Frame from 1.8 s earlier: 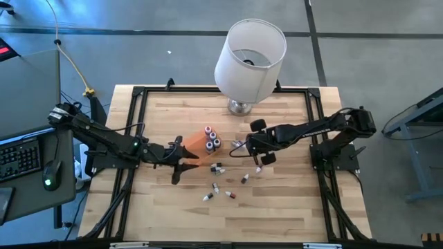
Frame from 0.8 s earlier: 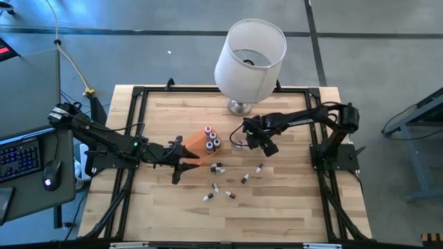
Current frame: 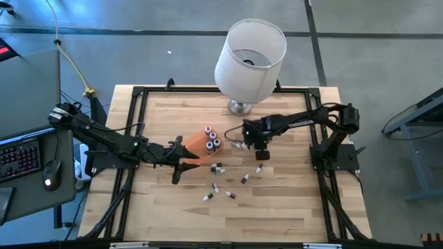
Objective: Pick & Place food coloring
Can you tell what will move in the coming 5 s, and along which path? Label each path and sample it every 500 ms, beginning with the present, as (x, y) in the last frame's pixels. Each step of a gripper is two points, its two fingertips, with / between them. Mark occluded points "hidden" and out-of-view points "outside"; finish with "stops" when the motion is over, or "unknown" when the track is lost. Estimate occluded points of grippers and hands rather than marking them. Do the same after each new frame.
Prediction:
small food coloring bottle: (242, 145) hidden hidden hidden hidden (207, 158) (198, 155) hidden hidden hidden (205, 151)
robot's left gripper: (200, 158)/(199, 166) (200, 156)/(200, 164) (200, 155)/(200, 163) (200, 157)/(199, 165) (200, 157)/(199, 165) (200, 156)/(200, 164) (188, 134)/(189, 142) (188, 139)/(189, 147) (191, 147)/(191, 155) (192, 158)/(192, 166) (200, 181)/(199, 189)
robot's right gripper: (255, 147)/(255, 145) (224, 156)/(223, 155) (231, 165)/(230, 161) (235, 164)/(234, 158) (233, 163)/(232, 161) (205, 159)/(205, 156) (196, 155)/(196, 152) (192, 156)/(192, 153) (192, 154)/(193, 149) (193, 163)/(193, 157) (236, 151)/(236, 147)

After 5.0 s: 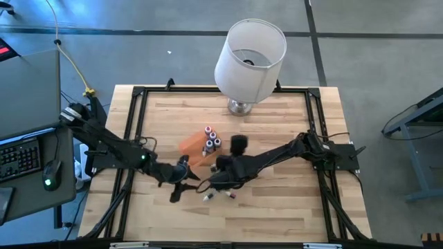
robot's left gripper: (200, 181)/(199, 189) (207, 194)/(206, 201) (211, 193)/(212, 200) (209, 192)/(211, 199) (210, 193)/(211, 197) (209, 176)/(210, 180) (194, 145)/(196, 148) (195, 146)/(197, 149) (197, 149)/(199, 152) stops
robot's right gripper: (236, 151)/(236, 147) (241, 165)/(242, 160) (240, 171)/(241, 166) (242, 166)/(243, 161) (242, 162)/(242, 158) (242, 162)/(242, 158) (242, 163)/(242, 158) stops

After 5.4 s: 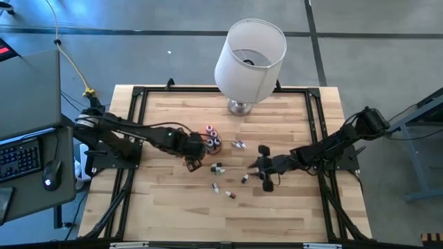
small food coloring bottle: hidden (259, 168) (259, 167) (259, 166) (237, 163) (206, 155) (193, 153) stops
robot's left gripper: (192, 148)/(195, 154) (180, 154)/(184, 162) (178, 162)/(182, 169) (179, 162)/(182, 170) (180, 161)/(183, 168) (179, 156)/(183, 163) (179, 156)/(183, 164) (179, 158)/(183, 165) (191, 173)/(194, 180) (215, 194)/(215, 202) (218, 186)/(217, 193)
robot's right gripper: (247, 174)/(247, 170) (257, 172)/(257, 168) (260, 167)/(259, 163) (261, 165)/(261, 161) (237, 163)/(237, 160) (200, 155)/(201, 153) (190, 155)/(192, 152) (192, 160)/(193, 152) (238, 166)/(239, 157) (252, 161)/(254, 155) (254, 157)/(256, 151)

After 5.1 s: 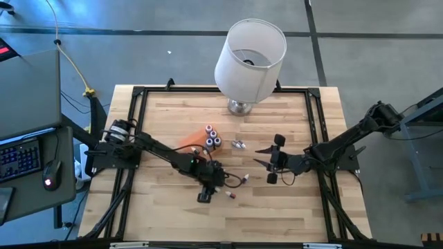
small food coloring bottle: (216, 188) (216, 188) (216, 188) hidden hidden hidden hidden hidden hidden hidden (190, 153)
robot's left gripper: (218, 186)/(216, 193) (218, 186)/(217, 193) (218, 187)/(216, 194) (217, 188)/(217, 190) (204, 157)/(205, 159) (197, 148)/(198, 151) (194, 147)/(195, 150) (196, 146)/(197, 150) (194, 151)/(197, 158) (190, 155)/(194, 163) (185, 165)/(188, 174)
robot's right gripper: (254, 158)/(255, 152) (254, 159)/(255, 153) (253, 159)/(255, 153) (253, 159)/(255, 153) (253, 160)/(254, 154) (253, 160)/(254, 154) (253, 160)/(254, 154) (253, 160)/(254, 154) (253, 172)/(253, 165) (246, 182)/(244, 176) (244, 181)/(243, 175)

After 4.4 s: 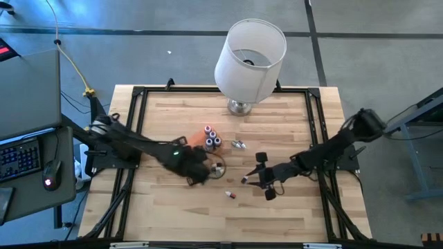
small brown food coloring bottle: (245, 178) (244, 178) (241, 177) (218, 166) (202, 158) stops
robot's left gripper: (192, 155)/(195, 163) (185, 165)/(188, 174) stops
robot's right gripper: (247, 182)/(246, 177) (245, 181)/(244, 176) (242, 178)/(241, 174) (214, 163)/(215, 160) (197, 156)/(198, 153) (195, 158)/(196, 152) (210, 160)/(211, 154) (238, 148)/(240, 143) (239, 144)/(241, 140) (241, 146)/(243, 142) (241, 148)/(243, 145)

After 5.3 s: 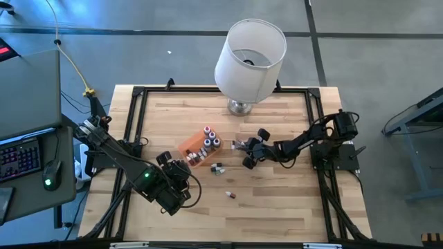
small food coloring bottle: (240, 145) (230, 159) (209, 161) (199, 158) (196, 160) stops
robot's left gripper: (185, 168)/(189, 176) (185, 168)/(189, 176) (188, 169)/(192, 177) (187, 169)/(191, 178) (191, 171)/(194, 179) (218, 199)/(218, 208) (233, 191)/(231, 199) (232, 193)/(231, 201) (232, 193)/(232, 201) (233, 193)/(232, 200) (233, 192)/(233, 197)
robot's right gripper: (242, 145)/(243, 144) (231, 158)/(232, 157) (207, 162)/(208, 161) (201, 160)/(202, 157) (207, 166)/(208, 159) (247, 171)/(247, 166) (256, 171)/(256, 166) stops

